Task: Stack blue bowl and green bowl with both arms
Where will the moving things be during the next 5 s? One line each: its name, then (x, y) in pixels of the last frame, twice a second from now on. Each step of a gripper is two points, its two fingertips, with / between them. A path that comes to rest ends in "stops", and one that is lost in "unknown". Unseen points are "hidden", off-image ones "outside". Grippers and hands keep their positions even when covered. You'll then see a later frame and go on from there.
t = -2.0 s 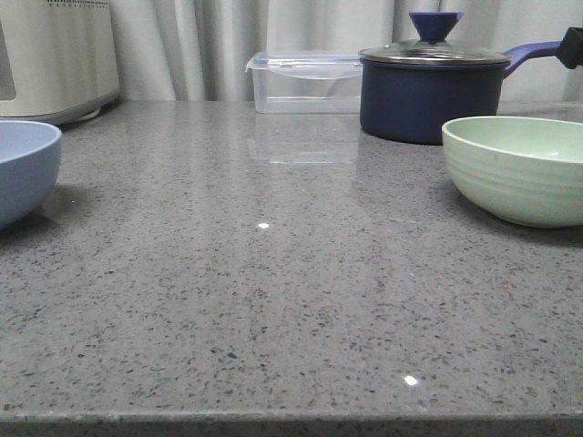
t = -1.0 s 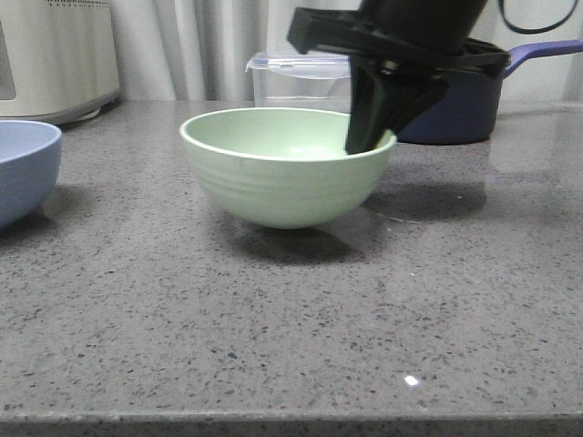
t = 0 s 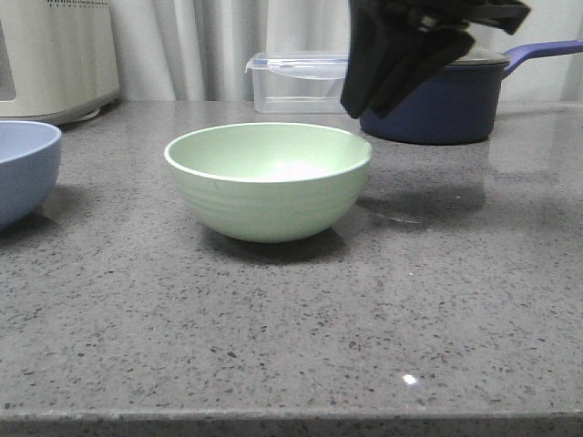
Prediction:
blue bowl: (20, 171) (20, 171) (20, 171) (20, 171) (20, 171) (20, 171) (20, 171) (25, 173) (31, 126) (103, 53) (201, 82)
robot's left gripper: outside outside outside outside outside outside outside outside outside (13, 36)/(16, 36) (113, 71)/(115, 71)
robot's right gripper: (346, 101)/(369, 104) (410, 144)/(414, 144) (381, 203)/(381, 203) (365, 199)/(365, 199) (365, 199)/(365, 199) (365, 199)/(365, 199) (365, 199)/(365, 199) (365, 199)/(365, 199) (365, 199)/(365, 199) (362, 196)/(362, 196) (362, 195)/(362, 195)

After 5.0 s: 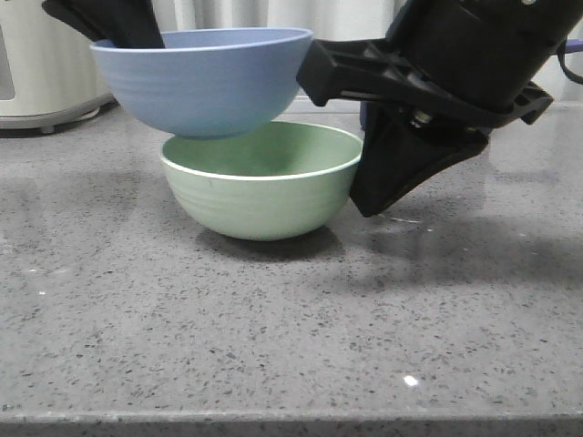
blue bowl: (201, 82) (219, 104) (236, 126) (250, 143) stops
robot's left gripper: (113, 71)/(115, 71) (143, 105)/(145, 105) (147, 110)/(162, 108) (145, 89)/(176, 83) (18, 19)/(54, 12) outside outside outside outside outside outside
robot's right gripper: (362, 195)/(362, 195) (360, 192)/(360, 192) (358, 190)/(358, 190) (358, 190)/(358, 190) (462, 175)/(462, 175) outside outside outside stops

